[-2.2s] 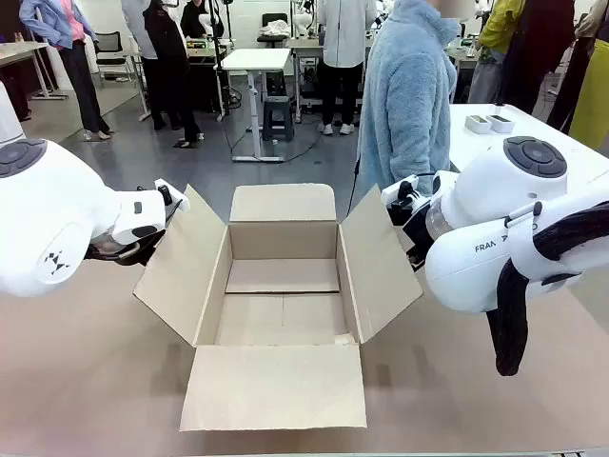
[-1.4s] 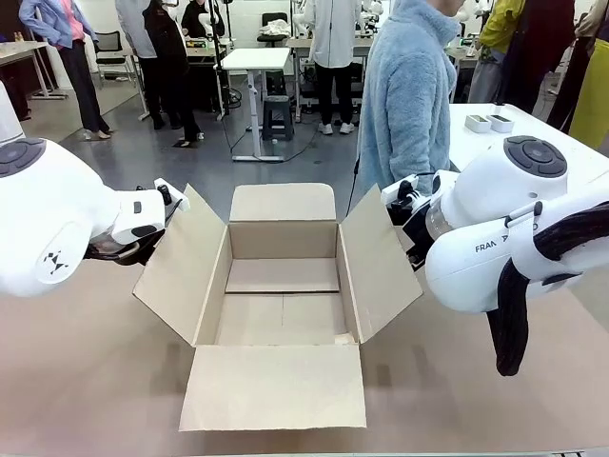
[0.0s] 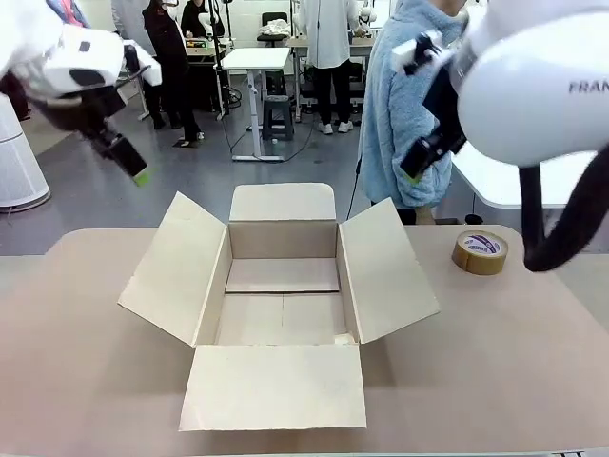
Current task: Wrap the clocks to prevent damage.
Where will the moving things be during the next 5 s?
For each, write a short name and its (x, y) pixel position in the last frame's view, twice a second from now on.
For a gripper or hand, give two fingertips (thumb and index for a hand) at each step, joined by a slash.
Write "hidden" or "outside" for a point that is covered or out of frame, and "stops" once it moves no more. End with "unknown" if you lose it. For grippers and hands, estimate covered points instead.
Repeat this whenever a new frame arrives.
small white clock: hidden hidden (501, 124) (501, 124) (501, 124) (504, 121) (522, 125) (536, 143) (538, 149) stops
hand on the left: (433, 228)/(428, 241) (433, 228)/(428, 241) (433, 228)/(428, 241) (429, 226)/(424, 239) (424, 224)/(419, 237) (422, 222)/(416, 235) (421, 222)/(416, 235) (414, 222)/(409, 235) (416, 222)/(411, 235) (421, 222)/(417, 235) (424, 222)/(419, 235)
hand on the right: outside outside outside outside outside outside (515, 129)/(533, 122) (523, 144)/(546, 137) (509, 135)/(529, 129) (489, 119)/(504, 115) outside
robot's left gripper: (143, 182)/(113, 155) (159, 164)/(127, 135) (165, 168)/(137, 144) (141, 147)/(139, 131) (106, 112)/(109, 106) (102, 118)/(108, 109) (105, 119)/(109, 112) (101, 120)/(104, 116) (101, 120)/(101, 120) (98, 121)/(98, 121) (132, 148)/(132, 148)
robot's right gripper: (450, 152)/(410, 178) (423, 133)/(382, 163) (410, 126)/(373, 151) (422, 122)/(405, 137) (471, 108)/(470, 117) (476, 111)/(475, 119) (475, 114)/(474, 122) (464, 124)/(463, 128) (460, 130)/(460, 130) (464, 134)/(464, 134) (398, 165)/(397, 165)

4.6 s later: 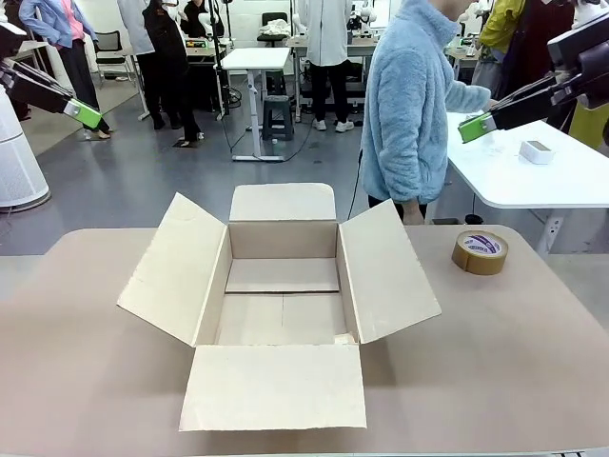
hand on the left: (422, 222)/(418, 235) (425, 222)/(419, 235) (425, 222)/(420, 235) outside outside outside outside outside outside outside (464, 102)/(470, 106)
robot's left gripper: (99, 122)/(99, 122) (145, 163)/(145, 163) (162, 231)/(162, 231) (166, 234)/(166, 234) (174, 249)/(174, 249) (168, 258)/(168, 258) (162, 272)/(162, 271) (169, 284)/(169, 284) stops
robot's right gripper: (461, 135)/(461, 136) (380, 179)/(380, 179) (374, 236)/(373, 237) (372, 238)/(372, 238) (387, 249)/(387, 250) (411, 267)/(410, 267) (415, 282)/(414, 282) (410, 293)/(410, 293) stops

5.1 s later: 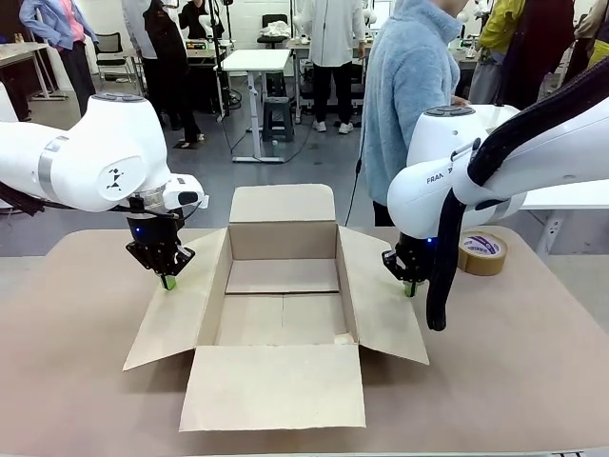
hand on the left: (464, 102)/(470, 106) outside outside outside outside outside (511, 96)/(515, 100) outside outside (500, 121)/(506, 125) (494, 129)/(500, 133)

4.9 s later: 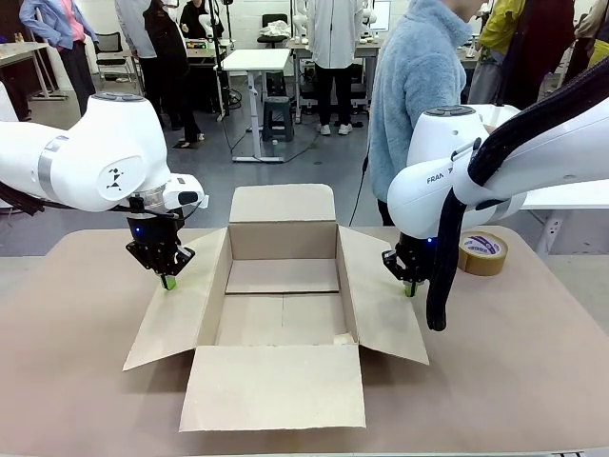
hand on the left: (494, 129)/(500, 133) outside outside (488, 117)/(494, 120) outside outside outside outside outside outside outside

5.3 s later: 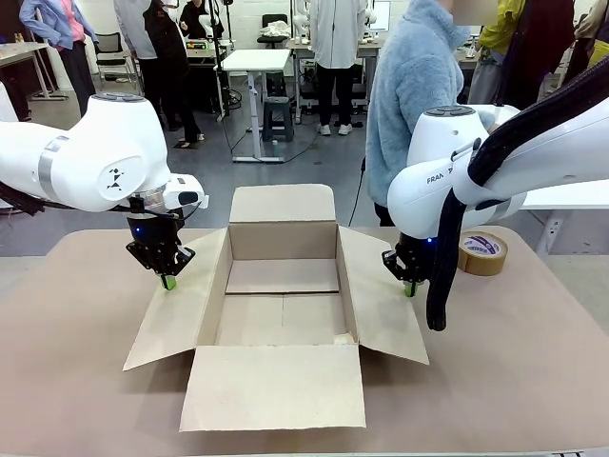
bubble wrap bundle: hidden hidden hidden hidden hidden hidden hidden hidden (387, 162) (347, 168) (308, 175)
hand on the left: outside outside outside outside outside outside outside outside (367, 149)/(364, 163) (328, 150)/(320, 167) (288, 152)/(275, 171)
hand on the right: outside outside outside outside outside outside outside outside (391, 143)/(403, 155) (365, 151)/(376, 166) (338, 158)/(348, 177)

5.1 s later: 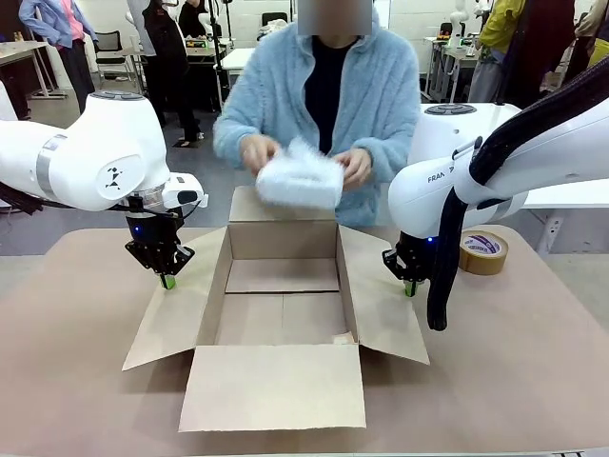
bubble wrap bundle: (300, 176) (290, 247) (284, 289) stops
hand on the left: (280, 152)/(266, 172) (268, 227)/(253, 247) (255, 243)/(244, 262) (239, 193)/(237, 209) (217, 228)/(211, 239) outside outside outside outside outside outside
hand on the right: (333, 160)/(343, 179) (316, 225)/(331, 247) (328, 240)/(345, 257) (373, 190)/(388, 196) outside outside outside outside outside outside outside
robot's left gripper: (170, 285)/(170, 285) (170, 285)/(170, 285) (170, 285)/(170, 285) (170, 285)/(170, 285) (170, 283)/(170, 282) (134, 245)/(134, 245) (97, 242)/(97, 242) (84, 252)/(84, 252) (67, 239)/(68, 238) (68, 240)/(68, 240) (73, 249)/(74, 248)
robot's right gripper: (410, 293)/(410, 293) (410, 293)/(410, 293) (410, 293)/(410, 293) (410, 293)/(410, 293) (410, 289)/(410, 289) (450, 243)/(449, 243) (480, 235)/(480, 235) (486, 238)/(486, 238) (512, 248)/(512, 248) (511, 246)/(511, 246) (501, 256)/(501, 256)

